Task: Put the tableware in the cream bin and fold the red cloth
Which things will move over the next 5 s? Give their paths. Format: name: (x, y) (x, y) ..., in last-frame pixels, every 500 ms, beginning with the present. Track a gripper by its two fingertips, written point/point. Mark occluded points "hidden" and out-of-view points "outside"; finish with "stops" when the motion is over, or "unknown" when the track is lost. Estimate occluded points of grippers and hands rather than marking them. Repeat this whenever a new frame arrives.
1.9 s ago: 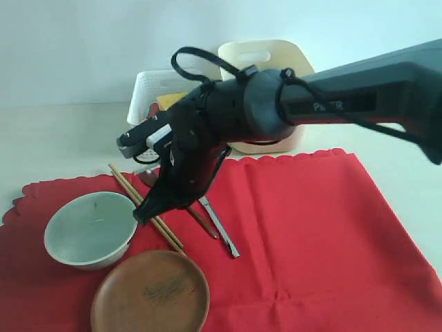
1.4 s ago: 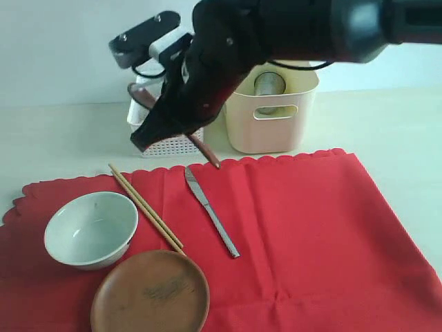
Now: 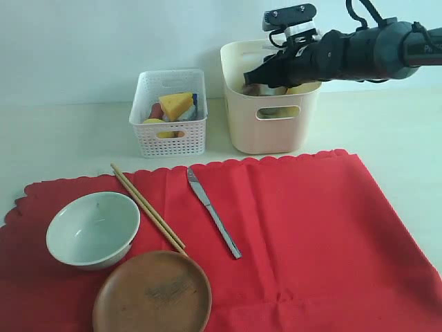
silver table knife: (211, 211) (211, 211) (211, 211) (211, 211) (211, 211) (213, 212) (208, 192) (204, 163) (249, 77) (262, 25) hidden
robot's right gripper: (263, 74)/(280, 70) (260, 72)/(289, 65) (301, 84)/(335, 74) (230, 219)/(256, 196) (203, 228)/(227, 207) (213, 231)/(222, 223) (218, 221)/(224, 216) (211, 177)/(218, 172) (256, 95)/(263, 92) (255, 28)/(262, 26) (264, 79)/(270, 77)

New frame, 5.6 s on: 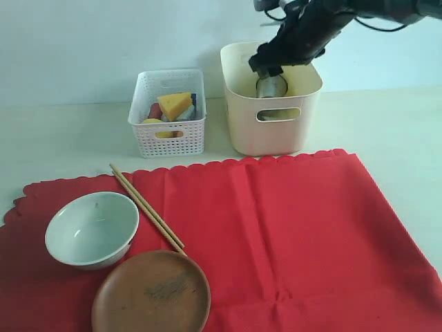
pair of wooden chopsticks: (147, 209) (147, 209) (147, 209) (147, 209) (147, 210) (147, 189) (190, 110) (258, 47) (265, 68) hidden hidden
robot's right gripper: (259, 74)/(289, 62) (235, 61)/(266, 52) (166, 191)/(194, 166) (156, 228)/(182, 204) (153, 243)/(176, 223) (162, 232)/(170, 226) (195, 122)/(204, 117) (268, 46)/(276, 45) (271, 84)/(287, 81) (252, 32)/(282, 28) (145, 122)/(176, 111)

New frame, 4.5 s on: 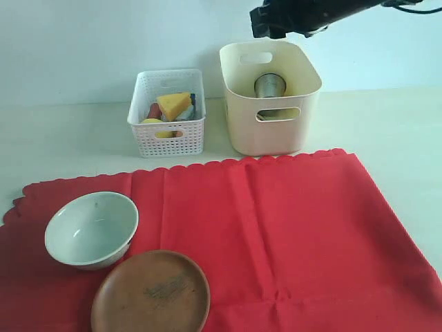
pale green bowl: (91, 230) (91, 230) (91, 232) (88, 242) (110, 161) (197, 54) (270, 34) (260, 38) (261, 70) (276, 102) (275, 107)
brown wooden plate: (151, 296) (151, 296) (152, 297) (157, 299) (161, 301) stops
robot's right gripper: (252, 32)/(282, 28) (145, 122)/(176, 111) (116, 219)/(148, 201) (119, 233)/(129, 227) (100, 148)/(103, 146) (229, 47)/(232, 46) (301, 24)/(304, 24) (282, 35)/(285, 35) (279, 68)/(281, 68) (273, 71)/(291, 65) (279, 30)/(301, 25)

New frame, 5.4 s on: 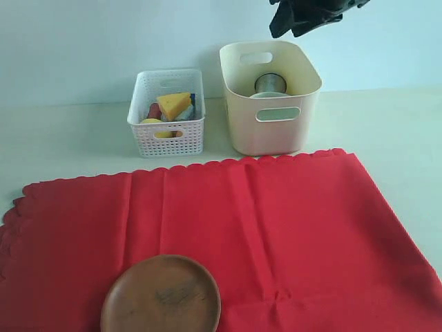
brown wooden plate: (161, 301) (161, 301) (161, 301) (161, 301) (161, 301) (161, 301) (161, 301) (161, 301) (151, 313) (155, 288) (192, 192)
robot's right gripper: (269, 33)/(291, 33) (276, 76)/(299, 76) (282, 132)/(303, 130) (225, 205)/(245, 199) (204, 267)/(224, 258) (202, 279)/(222, 271) (197, 286)/(217, 278) (193, 293)/(214, 286) (195, 299)/(201, 296) (187, 255)/(191, 253) (171, 175)/(175, 173)

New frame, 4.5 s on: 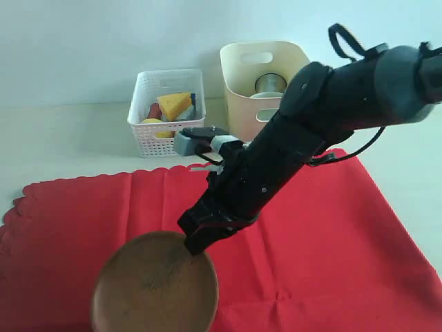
brown wooden plate: (155, 288) (192, 192) (230, 96) (260, 25) (263, 52) (266, 79) (268, 100) stops
robot's right gripper: (187, 255)/(191, 253) (171, 175)/(175, 173) (221, 44)/(225, 44) (302, 11)/(306, 11) (291, 64)/(306, 63) outside outside outside outside outside outside

